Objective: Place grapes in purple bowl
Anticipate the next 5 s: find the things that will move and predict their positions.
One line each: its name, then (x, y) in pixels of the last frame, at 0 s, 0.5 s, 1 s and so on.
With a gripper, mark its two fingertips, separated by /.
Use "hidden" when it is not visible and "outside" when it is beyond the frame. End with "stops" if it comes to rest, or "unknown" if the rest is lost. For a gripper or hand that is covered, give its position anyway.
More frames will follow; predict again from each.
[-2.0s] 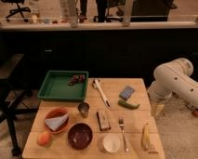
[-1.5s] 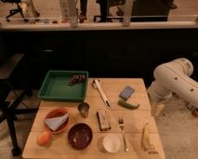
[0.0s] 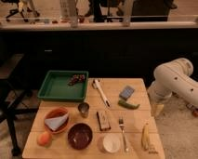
robot's right gripper: (153, 115)/(147, 93) (153, 115)/(147, 92) (141, 108)/(135, 87) (132, 102)/(127, 81) (122, 96)/(117, 77) (120, 95)/(114, 76) (120, 95)/(114, 76) (112, 90)/(107, 71) (104, 86)/(98, 67) (100, 86)/(96, 67) (95, 85)/(92, 66)

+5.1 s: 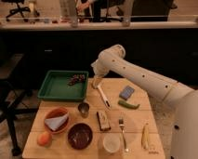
robot's right gripper: (94, 84)/(92, 65) (90, 83)/(86, 64) (89, 83)/(86, 64) (83, 84)/(79, 65) (81, 84)/(77, 66) (78, 85)/(75, 67) (75, 85)/(73, 68) (75, 86)/(72, 70) (77, 87)/(75, 71) (78, 87)/(77, 72) (78, 87)/(76, 72)

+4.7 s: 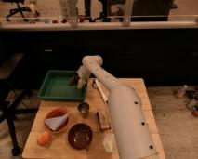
bunch of dark red grapes: (77, 79) (77, 79) (76, 80) (76, 80) (77, 81) (77, 80) (74, 78) (73, 75) (73, 75) (75, 79) (77, 82)
robot's right gripper: (78, 87)/(76, 72) (78, 87)/(76, 73) (77, 84)/(76, 76) (79, 80)/(79, 79) (79, 80)/(79, 79) (75, 76)/(75, 75) (73, 73)/(73, 72) (72, 69)/(72, 68) (73, 69)/(73, 68) (74, 71)/(74, 70) (76, 75)/(76, 74)

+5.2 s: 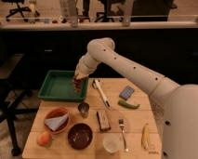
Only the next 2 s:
bunch of dark red grapes: (78, 84) (78, 86) (78, 86) (77, 90) (76, 92)
robot's right gripper: (77, 76)/(76, 75) (77, 79)/(76, 77) (76, 79)/(76, 77) (74, 82)/(74, 80) (72, 88)/(71, 87)

